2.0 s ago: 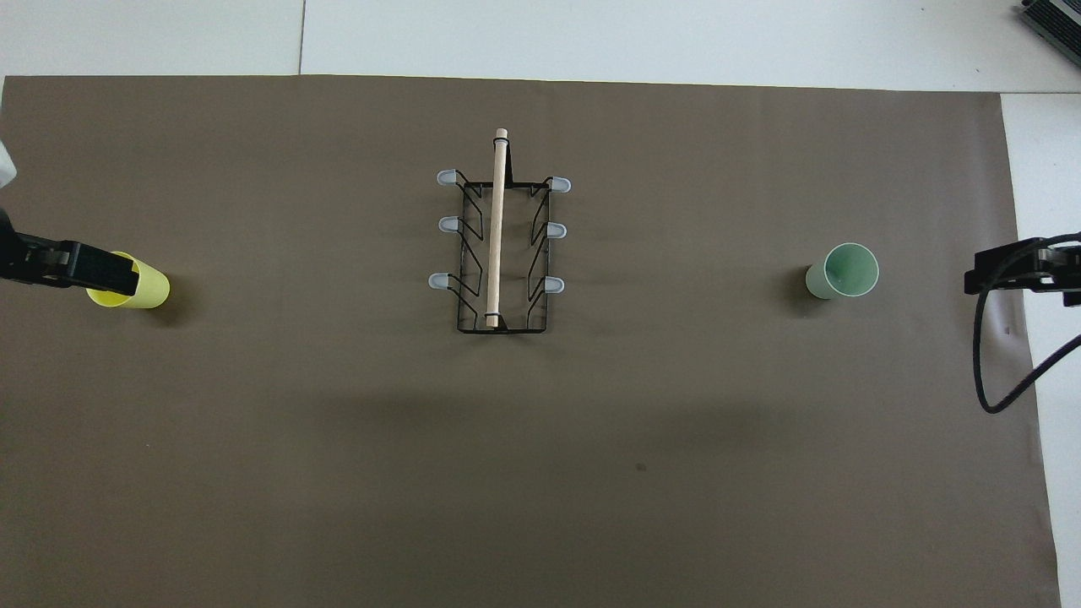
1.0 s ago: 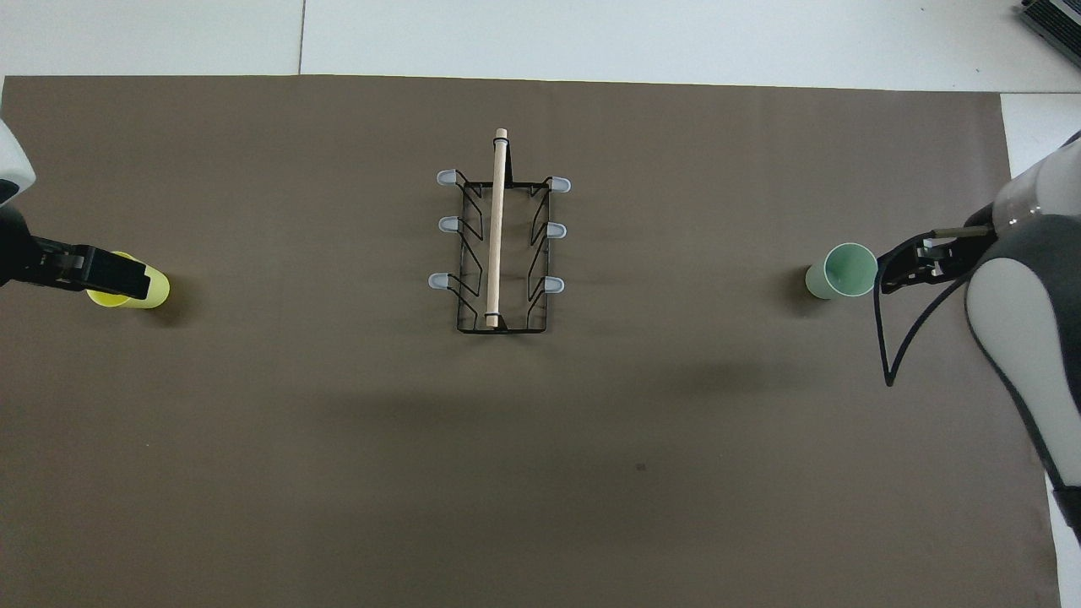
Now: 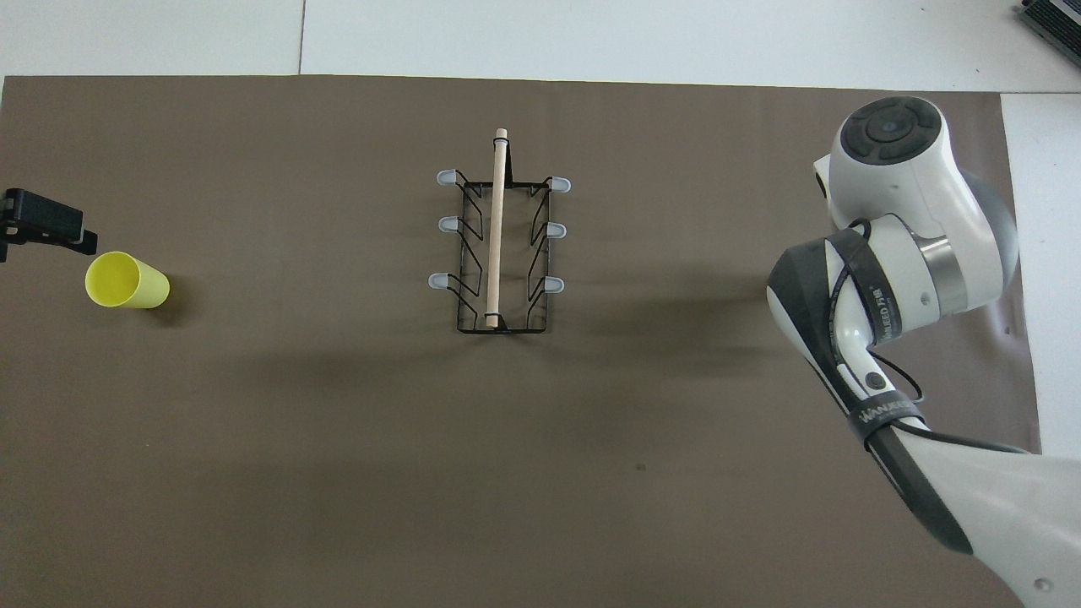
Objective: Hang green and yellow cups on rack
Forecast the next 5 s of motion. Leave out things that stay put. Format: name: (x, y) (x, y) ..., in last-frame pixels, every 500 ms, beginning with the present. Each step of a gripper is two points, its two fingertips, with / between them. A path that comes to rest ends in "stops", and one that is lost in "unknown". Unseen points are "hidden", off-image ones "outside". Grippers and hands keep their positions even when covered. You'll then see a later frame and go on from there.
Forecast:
green cup: hidden (843, 272) (844, 271) (850, 270) (852, 267) (845, 265) (847, 266) (846, 266) (844, 262) (825, 249) (791, 232)
robot's left gripper: (74, 218)/outside (44, 211)/outside (38, 229)/outside (46, 254)/(34, 316) (48, 266)/(60, 326) (71, 283)/(99, 334) (100, 295)/(132, 342) (111, 287)/(146, 331) (107, 275)/(146, 317) (115, 266)/(155, 307) (128, 257)/(170, 296)
robot's right gripper: (865, 243)/(859, 306) (810, 253)/(829, 310) (808, 279)/(830, 333) (822, 266)/(842, 323) (823, 253)/(840, 310) (820, 243)/(836, 300) (829, 239)/(846, 295) (839, 244)/(849, 286) (833, 235)/(829, 279) (849, 234)/(825, 275) (787, 206)/(755, 243)

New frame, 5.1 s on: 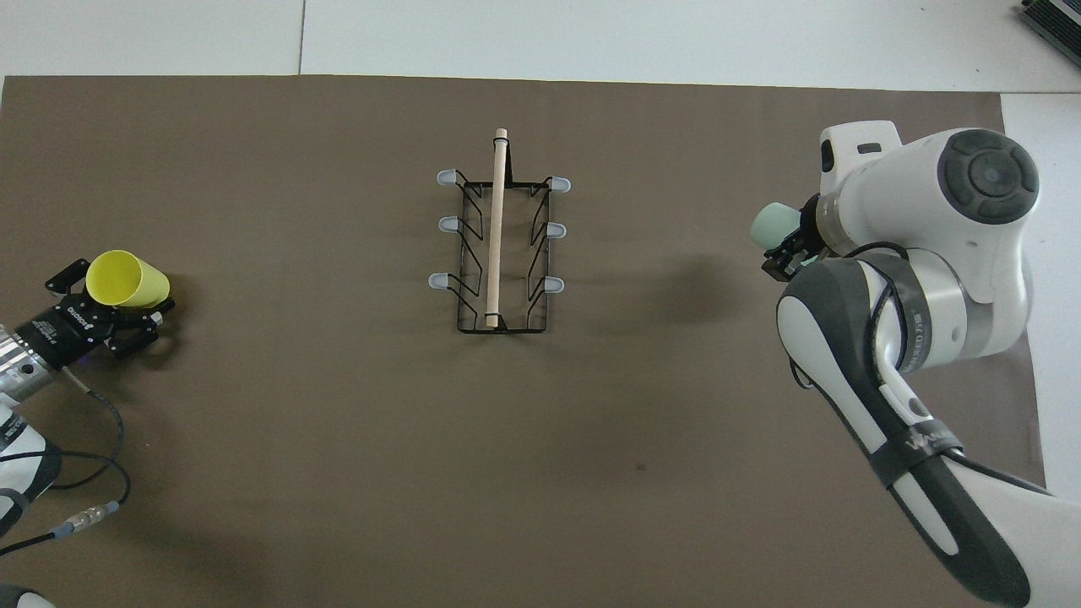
yellow cup: (128, 280) (126, 276) (104, 263) (76, 247) (48, 232) (56, 224) (75, 218) (118, 211) (176, 208) (195, 205) (203, 209)
green cup: (784, 228) (689, 167) (663, 158) (655, 162) (647, 166) (643, 168) (641, 170) (639, 173) (632, 185) (590, 210) (563, 236)
robot's left gripper: (129, 256)/(170, 296) (140, 258)/(169, 285) (127, 248)/(156, 275) (95, 225)/(125, 257) (50, 200)/(79, 239) (41, 194)/(63, 239) (68, 187)/(78, 237) (135, 180)/(130, 228) (187, 180)/(175, 228) stops
robot's right gripper: (773, 197)/(740, 232) (692, 151)/(653, 180) (660, 159)/(622, 186) (660, 159)/(622, 186) (659, 161)/(621, 188) (657, 161)/(619, 189) (657, 161)/(619, 189) (654, 163)/(616, 192) (648, 177)/(612, 213) (603, 196)/(563, 227) (575, 222)/(535, 256)

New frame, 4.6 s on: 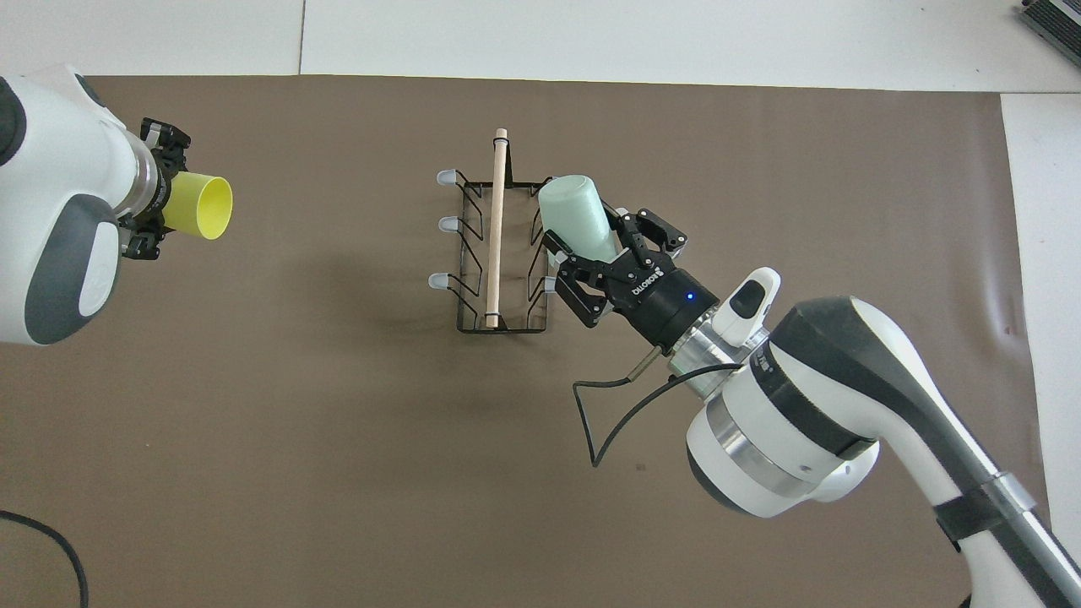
yellow cup: (196, 204) (205, 211) (212, 222) hidden hidden hidden hidden hidden (328, 283) (379, 283) (400, 272)
green cup: (576, 218) (559, 243) (557, 252) (550, 260) (544, 265) (542, 274) (545, 283) stops
robot's left gripper: (182, 175)/(169, 222) (189, 180)/(174, 228) (198, 190)/(183, 240) (209, 208)/(194, 260) (225, 222)/(207, 275) (224, 222)/(207, 275) (253, 229)/(234, 282) (292, 250)/(274, 302) (339, 261)/(320, 308) (377, 256)/(359, 301) (400, 240)/(381, 284)
robot's right gripper: (592, 205)/(551, 235) (571, 231)/(533, 267) (572, 233)/(536, 270) (563, 241)/(529, 278) (553, 248)/(519, 285) (550, 260)/(517, 296) (566, 256)/(521, 305) (642, 226)/(591, 273) (708, 207)/(658, 256) (765, 201)/(719, 253) (825, 192)/(779, 244)

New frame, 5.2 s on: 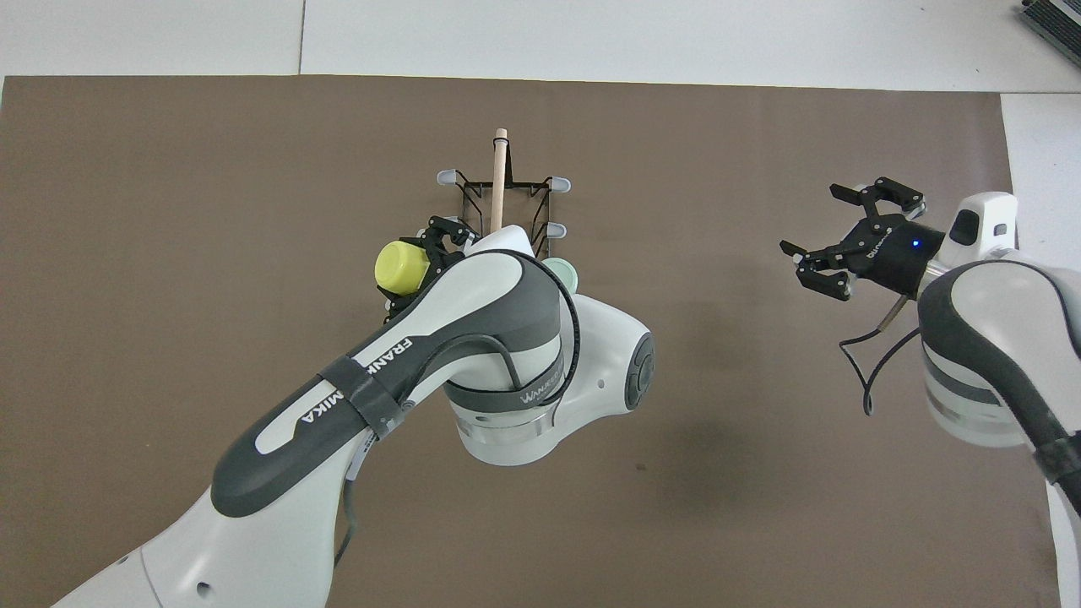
yellow cup: (405, 269) (424, 275) (432, 281) (440, 283) hidden (444, 285) stops
robot's left gripper: (412, 240)/(392, 283) (421, 246)/(401, 289) (431, 250)/(408, 298) (444, 247)/(413, 311) (422, 246)/(387, 316) (339, 218)/(296, 289) (256, 208)/(189, 268) (187, 220)/(100, 253) (105, 230)/(13, 238) (110, 260)/(11, 262) (118, 301)/(17, 300)
robot's right gripper: (854, 190)/(807, 241) (934, 199)/(882, 246) (1006, 241)/(929, 262) (1010, 288)/(922, 288) (1003, 295)/(917, 293) (1004, 294)/(917, 293) (1009, 306)/(922, 304) (997, 294)/(913, 291) (1014, 287)/(927, 284) stops

